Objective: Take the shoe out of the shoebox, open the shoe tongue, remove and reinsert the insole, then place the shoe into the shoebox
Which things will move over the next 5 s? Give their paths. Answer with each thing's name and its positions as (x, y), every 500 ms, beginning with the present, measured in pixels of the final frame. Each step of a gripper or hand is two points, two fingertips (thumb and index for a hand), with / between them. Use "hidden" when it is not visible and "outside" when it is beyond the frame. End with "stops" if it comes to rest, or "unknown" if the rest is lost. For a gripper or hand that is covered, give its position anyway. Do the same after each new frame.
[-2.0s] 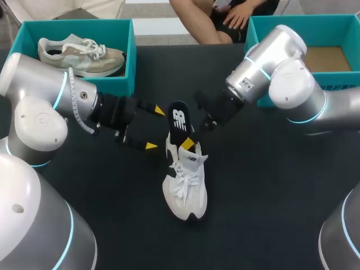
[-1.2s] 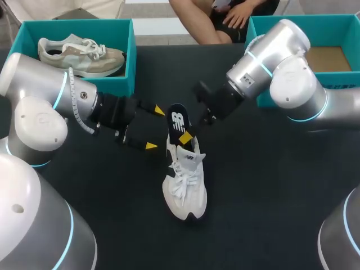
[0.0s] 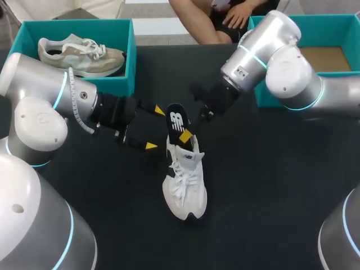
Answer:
white sneaker: (185, 174) (185, 174) (184, 171) (183, 167) stops
black insole: (179, 143) (182, 142) (181, 137) (180, 133) (180, 134) (181, 139) (181, 145) (181, 147) (181, 152) (181, 153) (180, 158)
hand on the left: outside outside outside outside outside outside (224, 22)/(213, 32) (219, 36)/(212, 43) (216, 46)/(212, 50) stops
hand on the right: (228, 12)/(223, 24) (228, 12)/(223, 24) (223, 18)/(221, 27) (218, 23)/(219, 30) (218, 25)/(219, 32) (221, 26)/(220, 34) (224, 26)/(222, 36) (228, 27)/(226, 37) (232, 27)/(229, 38) (230, 27)/(228, 37) (229, 27)/(226, 38)
robot's right gripper: (182, 144)/(182, 143) (184, 142)/(184, 141) (180, 133)/(180, 132) (180, 129)/(180, 129) (181, 130)/(182, 129) (184, 142)/(185, 142) (183, 146)/(183, 145) (181, 139)/(182, 138) (182, 146)/(182, 145) (179, 137)/(181, 135) (178, 143)/(178, 143)

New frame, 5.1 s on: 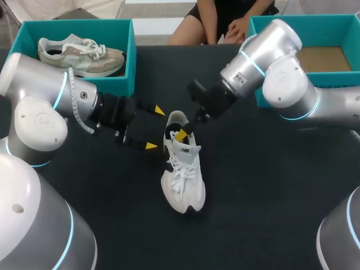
robot's left gripper: (162, 120)/(156, 147) (162, 120)/(156, 147) (162, 120)/(156, 147) (163, 121)/(156, 148) (146, 114)/(137, 143) (123, 97)/(113, 126) (117, 93)/(107, 122) stops
robot's right gripper: (177, 142)/(178, 141) (174, 133)/(175, 131) (166, 117)/(167, 114) (186, 107)/(186, 107) (190, 117)/(190, 117) (190, 118)/(190, 118) (183, 124)/(183, 124) (183, 125)/(183, 125) (184, 134)/(184, 134) (184, 142)/(184, 142) (186, 144)/(186, 144)

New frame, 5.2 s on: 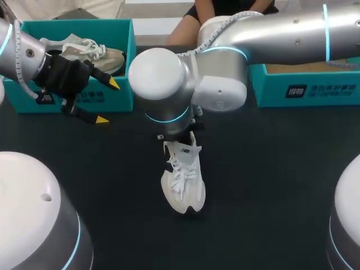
robot's right gripper: (181, 146)/(181, 146) (177, 148)/(177, 148) (187, 140)/(187, 140) (190, 140)/(190, 140) (189, 143)/(189, 143) (181, 145)/(181, 145) (181, 135)/(181, 135) (176, 138)/(176, 138) (177, 142)/(177, 142) (185, 139)/(185, 139) (182, 146)/(182, 146)

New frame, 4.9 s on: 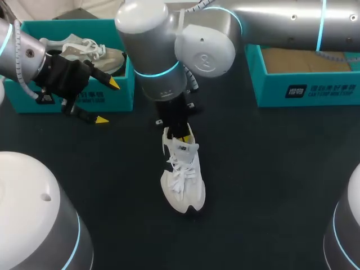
robot's right gripper: (184, 144)/(184, 144) (177, 151)/(186, 149) (167, 154)/(195, 147) (166, 154)/(195, 147) (166, 151)/(196, 145) (172, 150)/(203, 145) (174, 161)/(196, 158) (176, 155)/(187, 154) (174, 149)/(183, 148) (176, 152)/(186, 150) (173, 150)/(183, 149)

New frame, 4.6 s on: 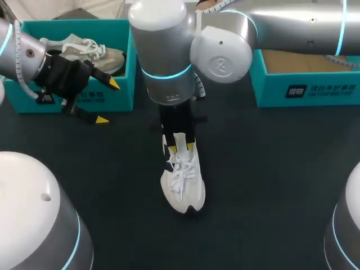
white sneaker: (182, 166) (182, 166) (182, 166) (182, 166) (182, 166) (182, 166) (182, 166) (182, 166) (183, 156) (193, 118) (201, 100)
black insole: hidden hidden (182, 161) (182, 161) (182, 161) (182, 161) (182, 161) (182, 161) (183, 152) (190, 122) hidden
robot's right gripper: (177, 153)/(187, 151) (173, 150)/(184, 148) (181, 143)/(190, 142) (178, 134)/(187, 130) (176, 130)/(194, 111) (174, 127)/(184, 100) (175, 131)/(179, 105) (178, 126)/(179, 115) (179, 120)/(179, 117) (187, 75)/(187, 73) (195, 59)/(195, 56)

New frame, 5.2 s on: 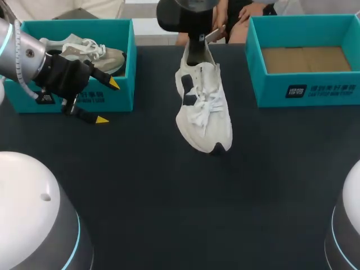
white sneaker: (203, 98) (246, 62) (272, 52) (298, 42) (323, 34) (339, 33) (353, 32) (357, 37) (349, 32) (338, 19) (332, 13)
hand on the left: (221, 30)/(214, 37) outside outside outside (230, 36)/(218, 39) stops
hand on the right: (240, 15)/(240, 22) (245, 12)/(245, 20) stops
robot's right gripper: (198, 54)/(198, 52) (234, 24)/(234, 21) (254, 16)/(254, 14) (270, 12)/(270, 10) (314, 3)/(314, 1) (324, 3)/(324, 1) (353, 5)/(353, 3) outside outside outside outside

